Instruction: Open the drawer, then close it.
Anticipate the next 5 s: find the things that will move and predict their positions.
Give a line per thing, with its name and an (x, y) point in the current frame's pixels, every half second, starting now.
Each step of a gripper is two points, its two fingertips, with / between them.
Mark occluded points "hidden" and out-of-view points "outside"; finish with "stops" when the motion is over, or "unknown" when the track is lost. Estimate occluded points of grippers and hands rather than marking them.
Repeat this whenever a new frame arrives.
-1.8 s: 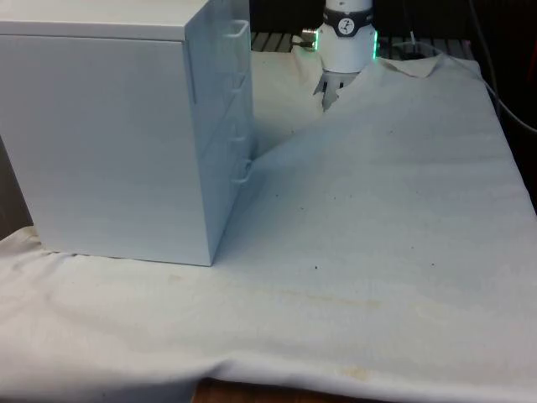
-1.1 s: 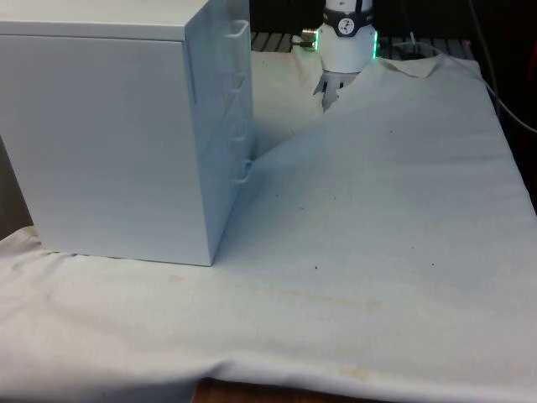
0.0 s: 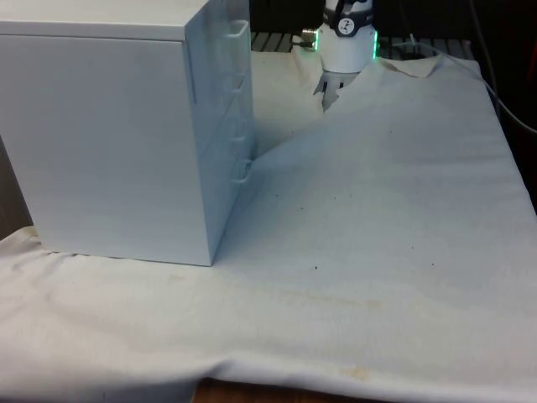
white drawer with handle: (144, 32) (144, 32) (144, 32) (144, 32) (144, 32) (145, 32) (151, 33) (159, 33) (168, 34) (188, 32) (218, 34)
black robot gripper: (270, 0)/(331, 28) (255, 0)/(315, 34) (238, 13)/(297, 48) (228, 21)/(286, 59) (227, 25)/(282, 64) (234, 37)/(262, 59) (245, 43)/(253, 53) (254, 41)/(260, 52) (263, 39)/(267, 50) (283, 35)/(285, 45) (312, 37)/(314, 47)

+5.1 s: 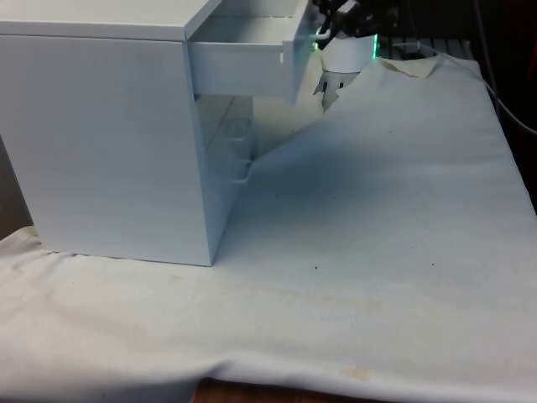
white drawer with handle: (224, 34) (254, 39) (268, 41) (269, 50) (268, 61) (267, 65) (267, 65) (266, 65) (261, 62) (244, 54) (218, 46)
black robot gripper: (318, 38)/(321, 48) (348, 44)/(350, 56) (358, 44)/(362, 58) (361, 42)/(381, 69) (363, 40)/(401, 82) (365, 47)/(400, 84) (369, 60)/(384, 78) (361, 67)/(364, 73) (341, 61)/(344, 67) (325, 52)/(328, 57) (301, 42)/(305, 47)

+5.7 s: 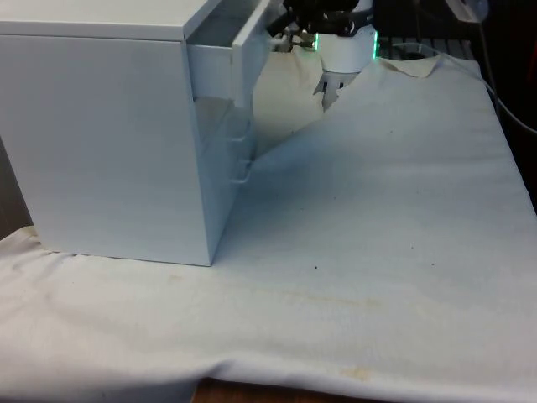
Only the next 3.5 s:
white drawer with handle: (181, 35) (154, 33) (142, 32) stops
black robot gripper: (268, 29)/(272, 34) (241, 28)/(244, 33) (222, 20)/(225, 25) outside outside outside outside (317, 13)/(321, 18)

